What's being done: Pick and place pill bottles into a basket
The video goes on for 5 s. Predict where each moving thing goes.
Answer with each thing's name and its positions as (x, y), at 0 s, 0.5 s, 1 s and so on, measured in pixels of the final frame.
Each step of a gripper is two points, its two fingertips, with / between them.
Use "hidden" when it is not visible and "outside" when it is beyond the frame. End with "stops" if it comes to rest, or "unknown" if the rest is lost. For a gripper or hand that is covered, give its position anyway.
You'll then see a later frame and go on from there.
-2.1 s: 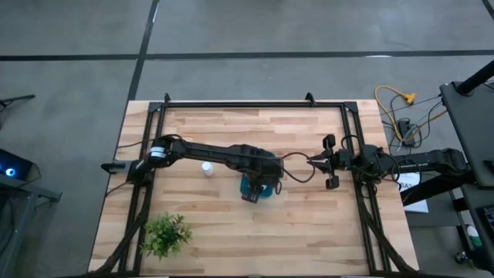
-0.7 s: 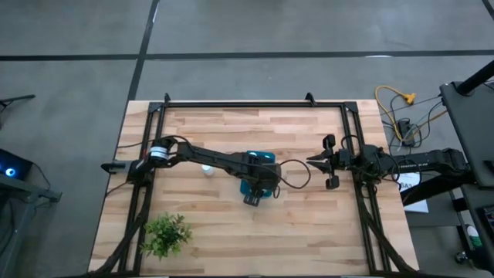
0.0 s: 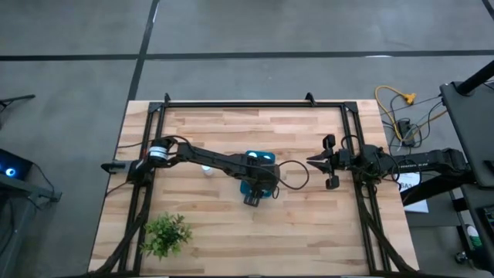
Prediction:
robot's left gripper: (268, 183)/(266, 191) (270, 183)/(267, 191) (270, 183)/(267, 191) (271, 181)/(267, 193) (272, 180)/(268, 192) (267, 178)/(263, 191) (244, 176)/(239, 189) (226, 175)/(221, 188) (219, 163)/(215, 176) (217, 158)/(214, 170) (215, 159)/(213, 170)

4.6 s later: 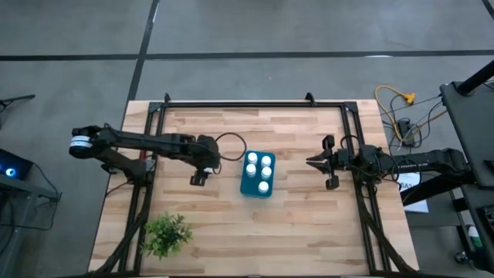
white pill bottle: (208, 169) (208, 169) (208, 169) (209, 169) hidden hidden (234, 178) (246, 186) hidden hidden hidden
robot's left gripper: (216, 159)/(214, 171) (215, 159)/(213, 170) (215, 160)/(213, 171) (215, 163)/(213, 170) (217, 163)/(216, 170) (224, 168)/(221, 175) (236, 171)/(232, 179) (249, 179)/(245, 187) (256, 178)/(251, 187) stops

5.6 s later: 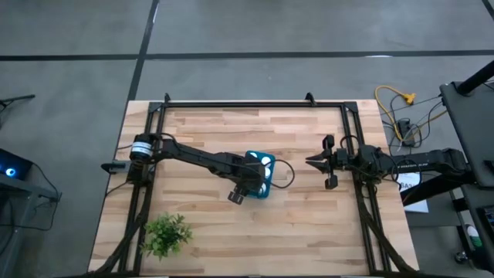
robot's left gripper: (256, 181)/(252, 188) (256, 179)/(252, 187) (256, 178)/(251, 189) (256, 177)/(252, 189) (257, 173)/(253, 186) (249, 165)/(246, 179) (236, 156)/(235, 170) (221, 149)/(222, 163) (204, 143)/(206, 158) (190, 142)/(192, 157) (182, 145)/(184, 156)

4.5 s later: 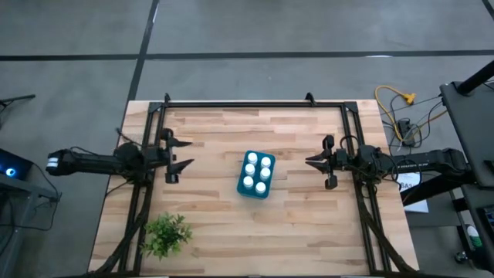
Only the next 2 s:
robot's left gripper: (190, 142)/(192, 157) (182, 145)/(184, 156) (188, 155)/(188, 156) (191, 160)/(191, 160) (194, 162)/(194, 162)

